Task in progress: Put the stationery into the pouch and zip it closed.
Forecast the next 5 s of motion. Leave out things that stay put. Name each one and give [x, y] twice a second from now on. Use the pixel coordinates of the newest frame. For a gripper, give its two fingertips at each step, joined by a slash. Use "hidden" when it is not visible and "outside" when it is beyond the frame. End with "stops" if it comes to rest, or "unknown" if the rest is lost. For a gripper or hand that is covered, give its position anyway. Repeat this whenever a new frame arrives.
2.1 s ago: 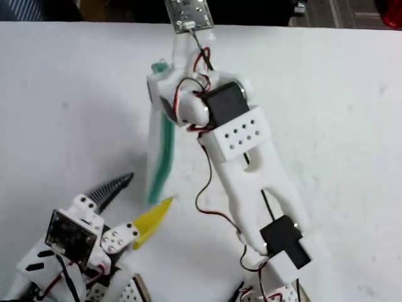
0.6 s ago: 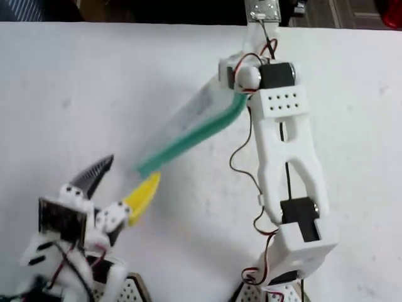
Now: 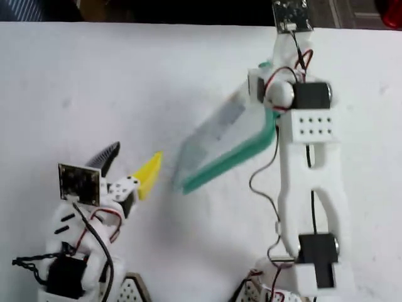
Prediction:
translucent zip pouch with teal trim: [226, 133] [231, 139] [217, 148] [198, 151] [180, 141] [195, 143] [212, 145] [220, 144] [222, 144] [224, 150] [225, 155]
right gripper: [263, 72]/[271, 70] [276, 82]/[285, 81] [228, 86]/[238, 84] [183, 93]/[193, 89] [160, 81]/[171, 75] [180, 84]/[191, 79] [216, 82]/[227, 80] [239, 82]/[250, 81] [244, 83]/[254, 82] [251, 101]/[261, 100] [261, 120]/[269, 119]

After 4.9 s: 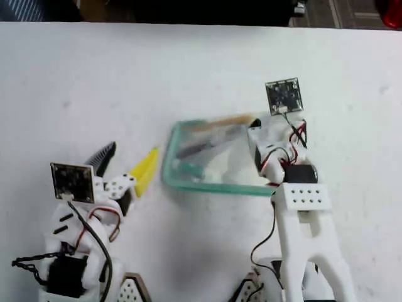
translucent zip pouch with teal trim: [225, 155] [223, 157] [202, 157] [190, 157] stops
left gripper: [116, 142]/[158, 148] [116, 142]/[158, 148] [116, 142]/[156, 148] [116, 140]/[141, 145] [94, 136]/[96, 137] [56, 145]/[58, 146] [45, 183]/[59, 184] [49, 208]/[84, 205] [71, 185]/[106, 184] [89, 172]/[121, 173] [97, 179]/[126, 181]
right gripper: [259, 119]/[267, 118] [269, 125]/[276, 123] [261, 121]/[267, 119] [255, 120]/[264, 118] [257, 121]/[267, 119] [271, 141]/[278, 139] [291, 196]/[298, 194] [294, 215]/[301, 214] [272, 190]/[279, 188] [251, 172]/[257, 171] [246, 177]/[252, 176]

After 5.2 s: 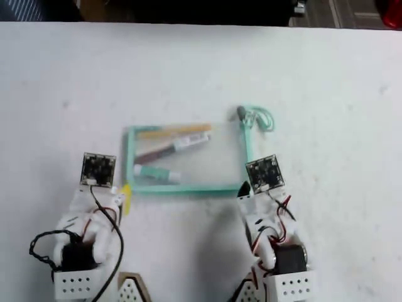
left gripper: [100, 182]/[128, 184] [106, 200]/[131, 203] [109, 203]/[119, 204] [111, 203]/[118, 205] stops
right gripper: [246, 181]/[252, 180] [246, 204]/[251, 203] [247, 208]/[252, 206] stops

